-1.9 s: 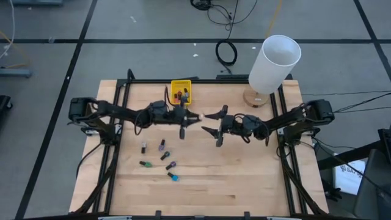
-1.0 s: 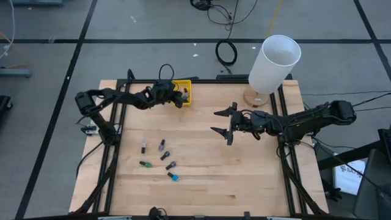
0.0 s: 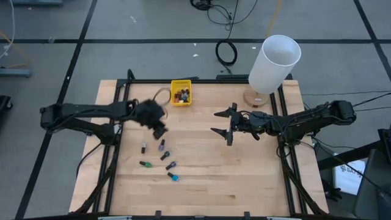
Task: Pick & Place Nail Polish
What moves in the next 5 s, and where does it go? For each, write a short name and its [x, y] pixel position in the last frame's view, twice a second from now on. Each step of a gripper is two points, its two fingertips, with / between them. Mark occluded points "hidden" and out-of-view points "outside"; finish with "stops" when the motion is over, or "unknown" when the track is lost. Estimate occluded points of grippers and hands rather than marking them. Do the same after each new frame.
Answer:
white nail polish bottle: [144, 147] [144, 147] hidden hidden hidden hidden hidden hidden [181, 133] [180, 104] [179, 92]
robot's left gripper: [166, 126]/[168, 130] [141, 144]/[146, 146] [138, 148]/[144, 150] [137, 149]/[143, 151] [138, 150]/[144, 151] [137, 151]/[142, 152] [142, 144]/[143, 145] [168, 144]/[168, 145] [183, 133]/[183, 135] [181, 105]/[181, 106] [181, 91]/[181, 92]
robot's right gripper: [211, 128]/[213, 115] [211, 128]/[214, 116] [212, 133]/[214, 121] [212, 134]/[214, 121] stops

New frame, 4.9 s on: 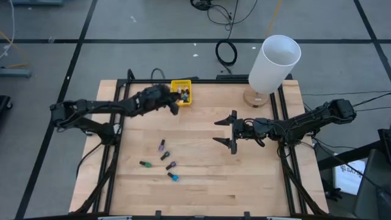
robot's left gripper: [179, 94]/[180, 94] [180, 93]/[181, 94] [181, 94]/[182, 94] [181, 92]/[184, 93] [183, 90]/[189, 95] [168, 123]/[168, 132] [135, 148]/[137, 157] [140, 158]/[139, 167] [144, 157]/[143, 167] [143, 157]/[143, 166] [140, 160]/[140, 167]

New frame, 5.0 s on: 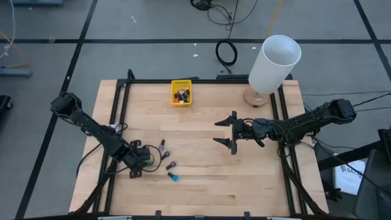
green nail polish bottle: [147, 163] [148, 161] [150, 161] [151, 161] [153, 161] [166, 155] [178, 139] [179, 105] [181, 87] stops
robot's left gripper: [140, 160]/[140, 167] [143, 161]/[143, 162] [147, 160]/[147, 165] [148, 158]/[149, 162] [150, 161]/[150, 162] [162, 156]/[162, 158] [176, 140]/[176, 141] [178, 108]/[179, 109] [180, 91]/[181, 91] stops

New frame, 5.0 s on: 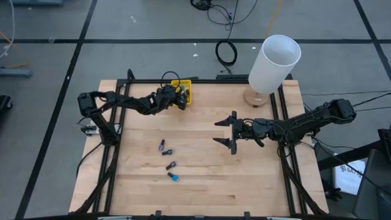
robot's left gripper: [180, 94]/[181, 94] [180, 93]/[181, 94] [179, 93]/[181, 94] [178, 92]/[183, 95] [179, 108]/[182, 114] [163, 137]/[168, 142] [160, 140]/[166, 144] [160, 141]/[163, 143] [162, 140]/[163, 141] [176, 131]/[177, 132] [186, 111]/[187, 112]

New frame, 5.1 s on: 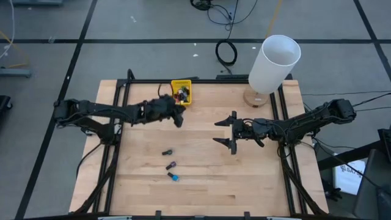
robot's left gripper: [185, 107]/[186, 108] [178, 90]/[179, 90] [181, 89]/[182, 90] [180, 88]/[182, 90] [179, 88]/[183, 91] [182, 95]/[186, 104] [168, 135]/[170, 145] [165, 147]/[166, 157] [164, 148]/[166, 158] [164, 149]/[165, 155] [165, 151]/[165, 153]

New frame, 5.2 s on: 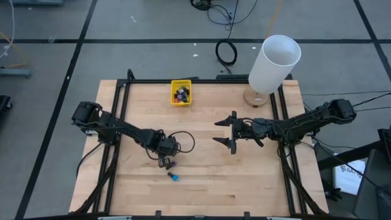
dark teal nail polish bottle: hidden [181, 149] [197, 144] [195, 135] [193, 127] [193, 123] [192, 118] [189, 105] [186, 91] stops
robot's left gripper: [167, 150]/[167, 151] [179, 149]/[179, 150] [196, 144]/[196, 145] [195, 136]/[195, 138] [195, 127]/[195, 129] [194, 125]/[195, 127] [194, 125]/[195, 127] [194, 116]/[194, 118] [186, 92]/[187, 93] [178, 92]/[179, 93] [178, 92]/[179, 93]

